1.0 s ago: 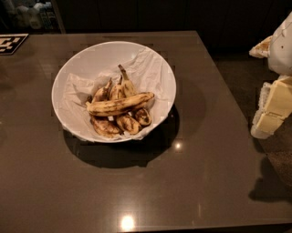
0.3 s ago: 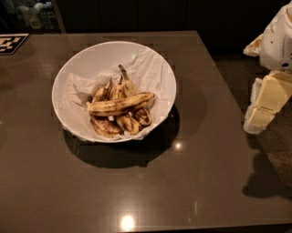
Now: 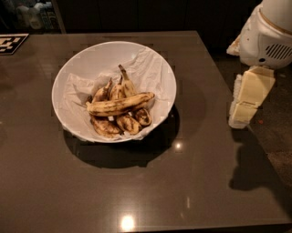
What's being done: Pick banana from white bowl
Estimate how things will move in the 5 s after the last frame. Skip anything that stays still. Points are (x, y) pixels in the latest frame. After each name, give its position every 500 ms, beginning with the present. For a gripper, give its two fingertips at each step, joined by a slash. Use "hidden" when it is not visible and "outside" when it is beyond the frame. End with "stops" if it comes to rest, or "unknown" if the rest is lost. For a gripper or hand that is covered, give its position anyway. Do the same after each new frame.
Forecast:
robot gripper: (237, 126)/(228, 51) (224, 133)/(215, 56) (210, 134)/(202, 58) (196, 132)/(189, 58) (182, 130)/(175, 59) (161, 124)/(157, 60) (150, 120)/(146, 62) (143, 119)/(140, 67) (136, 117)/(133, 71) (132, 119)/(128, 79) (132, 122)/(128, 84)

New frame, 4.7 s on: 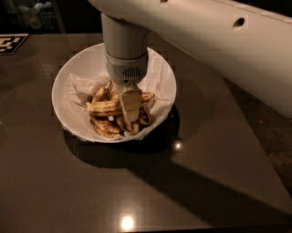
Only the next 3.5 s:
spotted yellow banana: (120, 105) (120, 105) (120, 105) (121, 105) (122, 104) (136, 104) (150, 104) (159, 104)
robot gripper: (131, 121)/(127, 82) (132, 122)/(128, 85) (132, 118)/(128, 92) (131, 113)/(129, 97) (131, 111)/(130, 96) (146, 112)/(142, 95) (161, 112)/(154, 93) (171, 112)/(162, 92)

